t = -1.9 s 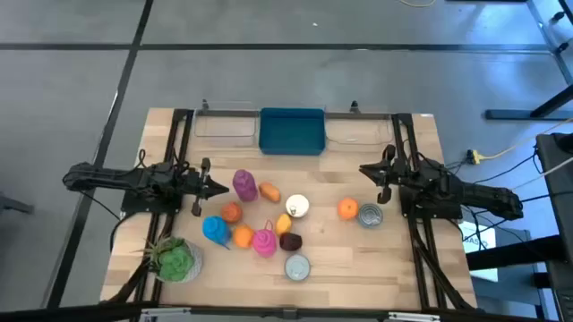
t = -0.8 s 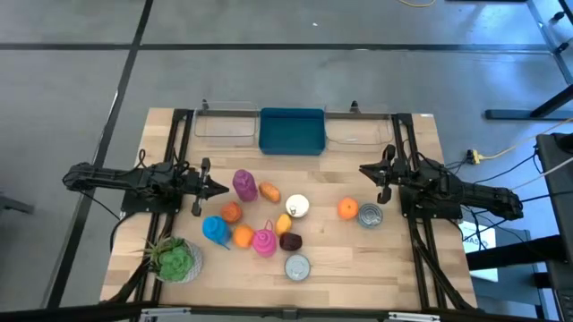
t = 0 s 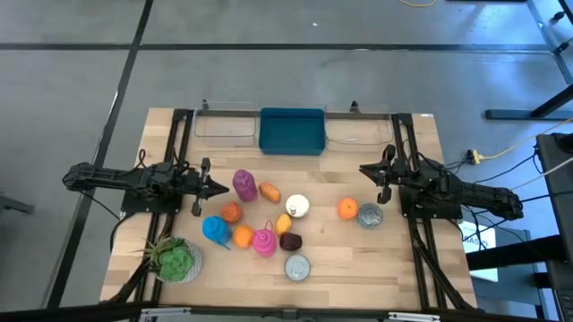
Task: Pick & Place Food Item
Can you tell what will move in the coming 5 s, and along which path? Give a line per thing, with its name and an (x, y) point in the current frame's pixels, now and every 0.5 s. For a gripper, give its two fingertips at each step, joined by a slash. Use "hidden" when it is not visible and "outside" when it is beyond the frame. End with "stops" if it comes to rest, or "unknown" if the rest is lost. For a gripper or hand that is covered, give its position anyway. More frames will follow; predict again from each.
robot's left gripper: (230, 191)/(230, 191) (230, 191)/(230, 191) (230, 189)/(230, 190) (224, 176)/(224, 177) (226, 163)/(227, 164) (229, 159)/(229, 162) (234, 163)/(234, 166) (245, 173)/(245, 180) (249, 182)/(248, 190) (249, 190)/(247, 198) (249, 193)/(247, 201)
robot's right gripper: (359, 169)/(360, 167) (360, 169)/(360, 167) (364, 154)/(365, 153) (366, 150)/(367, 149) (362, 160)/(362, 158) (341, 171)/(341, 155) (344, 189)/(344, 171) (350, 204)/(351, 187) (347, 214)/(348, 197) (348, 214)/(350, 198) (344, 216)/(346, 200)

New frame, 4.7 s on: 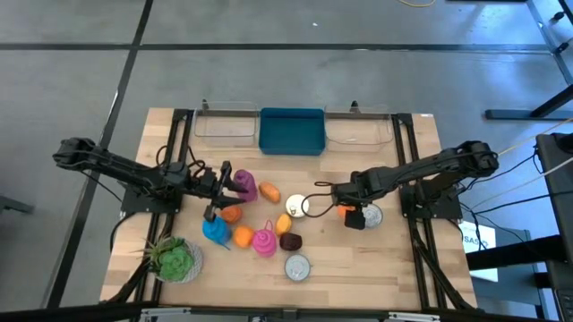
orange: (347, 208) (344, 210) (341, 211) (338, 212) (337, 211) hidden (320, 161) (292, 171) (278, 169) (276, 162) (276, 157)
robot's left gripper: (249, 192)/(247, 200) (249, 193)/(247, 201) (249, 193)/(247, 201) (249, 193)/(247, 201) (248, 192)/(246, 200) (240, 177)/(240, 185) (236, 161)/(237, 168) (240, 162)/(239, 173) (260, 159)/(259, 171) (273, 155)/(275, 168) (274, 155)/(273, 167)
robot's right gripper: (349, 215)/(352, 199) (343, 216)/(345, 201) (340, 219)/(342, 204) (341, 218)/(342, 205) (339, 208)/(339, 195) (338, 186)/(339, 171) (324, 168)/(328, 152) (294, 184)/(296, 168) (281, 177)/(281, 161) (281, 172)/(281, 156) (279, 168)/(280, 152)

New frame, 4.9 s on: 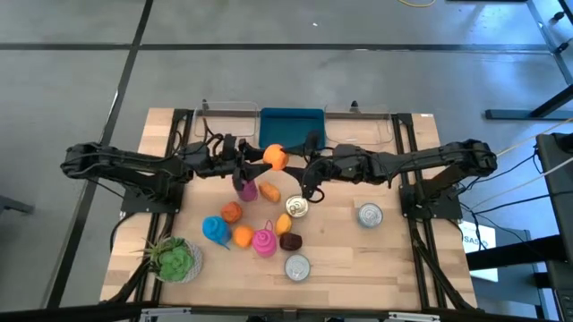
orange: (276, 157) (278, 156) (280, 154) (281, 153) (278, 152) (263, 144) (240, 131) (229, 125) (230, 121) (238, 114) (259, 108)
robot's left gripper: (274, 156)/(274, 167) (283, 154)/(285, 166) (290, 156)/(293, 169) (289, 151)/(292, 162) (287, 149)/(289, 161) (269, 135)/(273, 149) (243, 121)/(250, 134) (227, 116)/(237, 127) (230, 113)/(240, 123) (239, 108)/(248, 117) (261, 96)/(268, 107)
robot's right gripper: (280, 169)/(280, 153) (281, 160)/(282, 145) (282, 162)/(283, 147) (282, 165)/(283, 149) (282, 169)/(283, 150) (294, 165)/(297, 143) (300, 156)/(305, 134) (299, 162)/(303, 140) (313, 158)/(321, 139) (322, 163)/(329, 146) (323, 166)/(328, 149)

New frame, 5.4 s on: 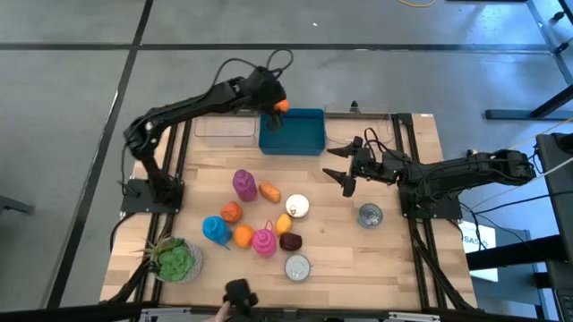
orange: (278, 104) (282, 112) (285, 121) (284, 126) (267, 119) (251, 112) (240, 109) (238, 111) (236, 114) (238, 120) (239, 127)
robot's left gripper: (278, 99)/(282, 110) (285, 115)/(287, 126) (284, 123)/(286, 133) (276, 119)/(277, 131) (247, 95)/(251, 107) (242, 104)/(246, 114) (240, 108)/(245, 117) (236, 109)/(242, 118) (234, 113)/(240, 121) (236, 118)/(242, 126) (238, 127)/(244, 135)

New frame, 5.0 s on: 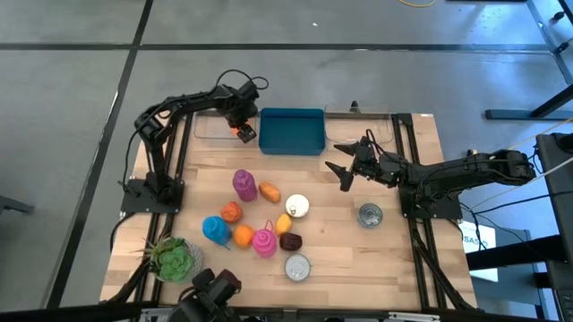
robot's left gripper: (238, 127)/(244, 135) (239, 127)/(245, 136) (240, 122)/(247, 132) (238, 112)/(245, 123) (251, 110)/(253, 124) (254, 140)/(252, 156) (259, 149)/(256, 166) (253, 157)/(250, 172) (248, 166)/(248, 181) (244, 165)/(246, 180) (245, 171)/(244, 186)

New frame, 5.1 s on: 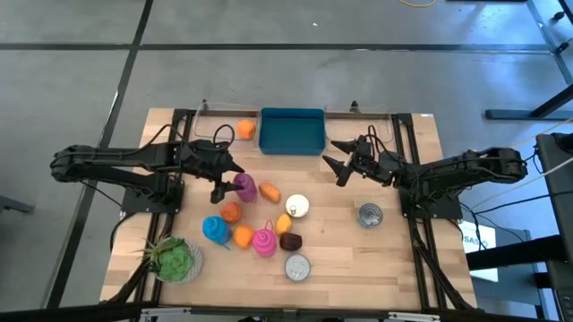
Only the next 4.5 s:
purple bottle: (245, 187) (246, 186) (246, 185) (246, 185) (247, 182) (251, 168) (262, 163) (272, 163) (278, 165) (280, 165)
robot's left gripper: (244, 171)/(244, 186) (241, 168)/(242, 183) (246, 169)/(247, 184) (248, 170)/(248, 180) (249, 168)/(250, 178) (251, 155)/(251, 167) (260, 146)/(261, 157) (274, 150)/(273, 161) (279, 150)/(278, 161) (283, 152)/(281, 163)
robot's right gripper: (322, 156)/(331, 142) (323, 154)/(331, 141) (323, 154)/(331, 141) (323, 155)/(331, 141) (322, 155)/(331, 141) (321, 160)/(328, 145) (311, 163)/(316, 145) (287, 170)/(290, 149) (276, 171)/(277, 150) (271, 170)/(272, 149)

